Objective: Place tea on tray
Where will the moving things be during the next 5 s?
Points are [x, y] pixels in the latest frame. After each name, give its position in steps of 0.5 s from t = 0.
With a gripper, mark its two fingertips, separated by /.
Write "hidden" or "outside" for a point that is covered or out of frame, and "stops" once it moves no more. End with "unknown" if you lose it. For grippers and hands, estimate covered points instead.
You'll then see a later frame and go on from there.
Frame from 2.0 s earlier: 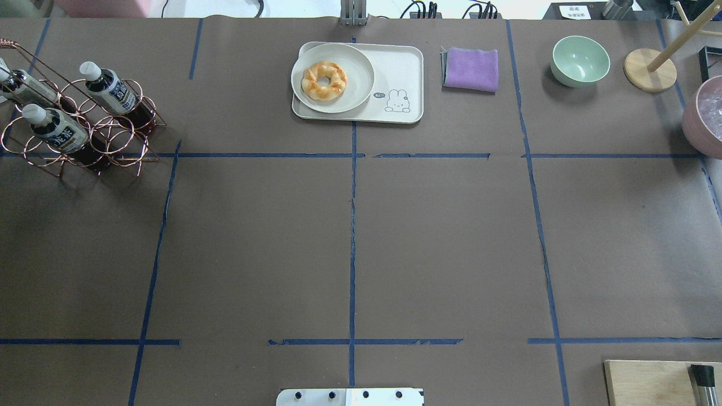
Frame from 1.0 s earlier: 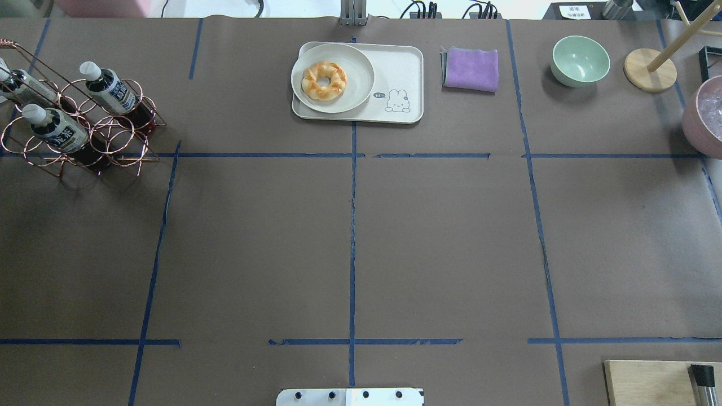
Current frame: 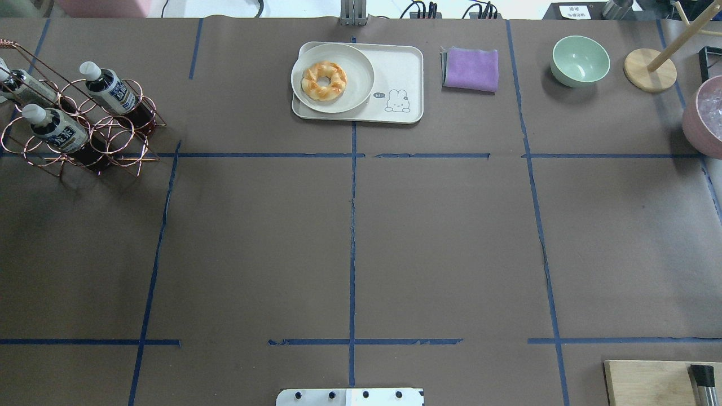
dark tea bottle with white cap: [70, 138] [70, 138] [70, 138] [70, 138] [70, 138] [66, 133] [48, 118] [34, 110] [36, 113] [116, 116] [216, 138]
robot's left gripper: outside outside/[43, 106] [13, 111]/[58, 111] [28, 113]/[56, 113] [32, 113]/[55, 113] [40, 110]/[57, 111] [15, 87]/[32, 88] outside outside [59, 68]/[79, 66] [183, 105]/[203, 102]

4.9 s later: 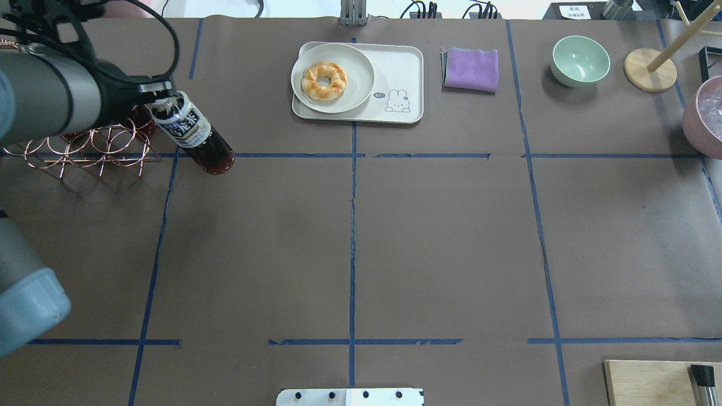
dark tea bottle with white cap: [194, 133] [289, 154] hidden hidden hidden [341, 174] stops
robot's left gripper: [156, 93]/[176, 91] [264, 125]/[283, 122] [323, 135]/[342, 132] [331, 146]/[351, 143] [315, 148]/[365, 142] [219, 152]/[272, 154] [50, 156]/[102, 168] outside outside stops
robot's right gripper: outside outside outside outside outside outside outside [648, 150]/[689, 141] [491, 152]/[537, 153] [373, 156]/[425, 159] [316, 140]/[365, 144]

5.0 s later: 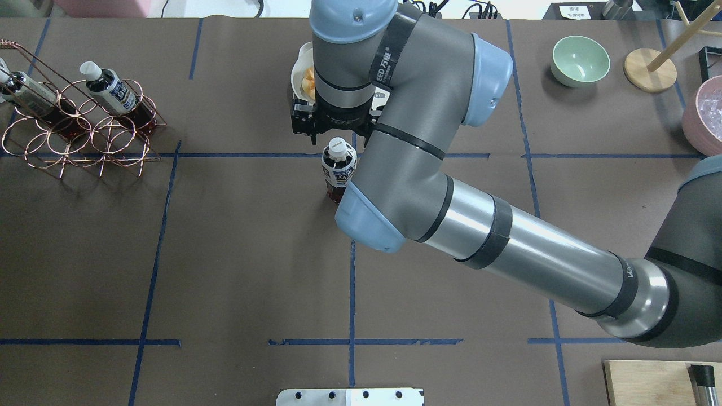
dark tea bottle with white cap: [341, 174] [341, 174] [341, 174] [341, 174] [341, 174] [350, 155] [369, 119] [387, 82] [398, 68] [402, 74] [404, 76]
robot's right gripper: [316, 140]/[365, 143] [313, 138]/[351, 140] [319, 141]/[347, 141] [323, 143]/[348, 143] [325, 145]/[351, 145] [326, 148]/[347, 148] [336, 123]/[354, 123] [382, 44]/[399, 44] [393, 29]/[410, 29] [393, 40]/[412, 40] [379, 24]/[424, 25]

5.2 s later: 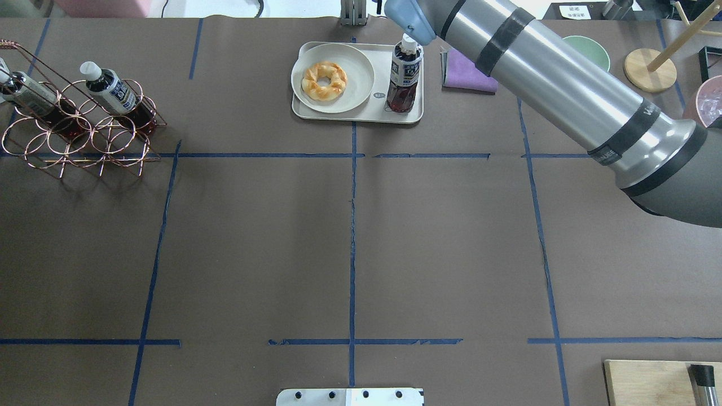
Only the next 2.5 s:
robot's right gripper: [382, 11]/[429, 14] [454, 17]/[504, 15] [625, 81]/[670, 68] outside outside outside

